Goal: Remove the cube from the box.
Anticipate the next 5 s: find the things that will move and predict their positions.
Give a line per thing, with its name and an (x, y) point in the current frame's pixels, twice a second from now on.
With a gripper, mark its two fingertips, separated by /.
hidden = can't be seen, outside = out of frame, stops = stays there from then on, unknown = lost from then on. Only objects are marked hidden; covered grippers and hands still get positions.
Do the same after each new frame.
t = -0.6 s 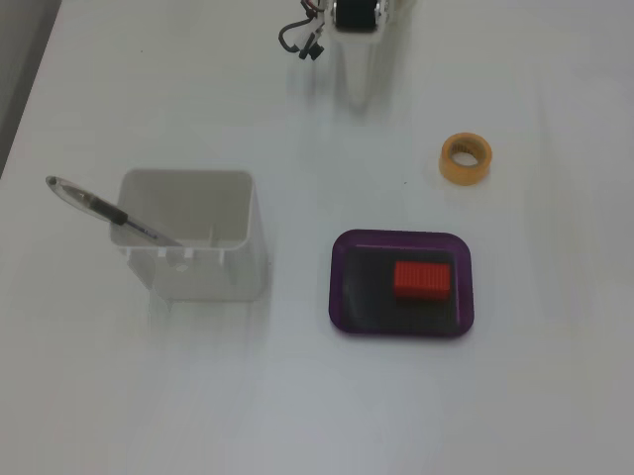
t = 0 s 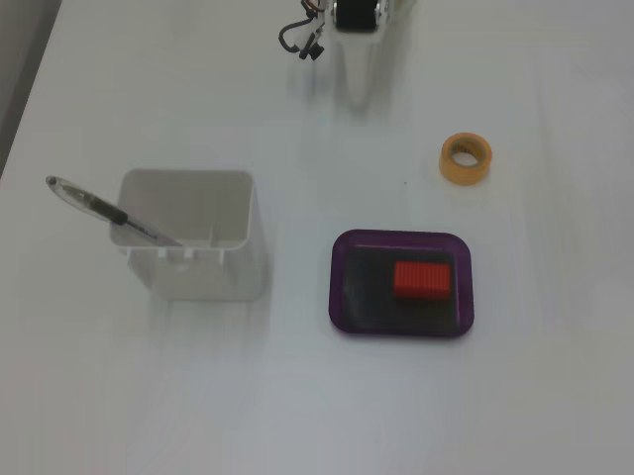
red block: (422, 281) (422, 281) (422, 281) (422, 281) (422, 281) (420, 281) (440, 223) (460, 166) (444, 144) (406, 146) (367, 148)
white robot gripper: (357, 103)/(358, 109) (363, 83)/(364, 88) (370, 62)/(371, 67) (443, 199)/(443, 224) (443, 302)/(437, 275) (416, 318)/(417, 279) (435, 257)/(435, 230) (454, 196)/(453, 182) (438, 171)/(437, 160) (398, 170)/(399, 155) (359, 169)/(361, 150)

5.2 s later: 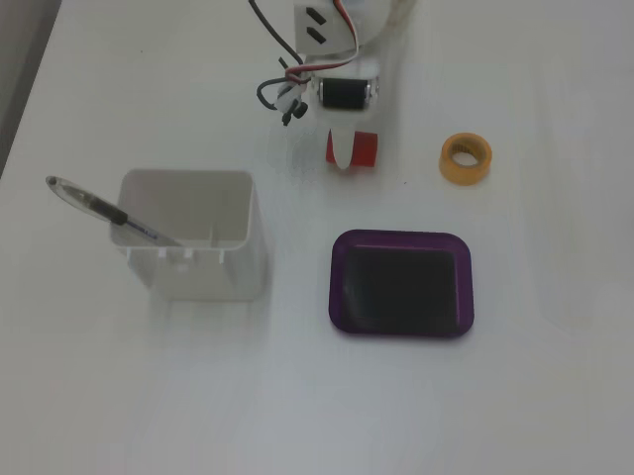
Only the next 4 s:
white robot gripper: (343, 168)/(346, 148) (338, 146)/(341, 140) (334, 124)/(336, 131) (334, 73)/(335, 83) (341, 84)/(342, 91) (347, 106)/(348, 113) (349, 102)/(350, 108) stops

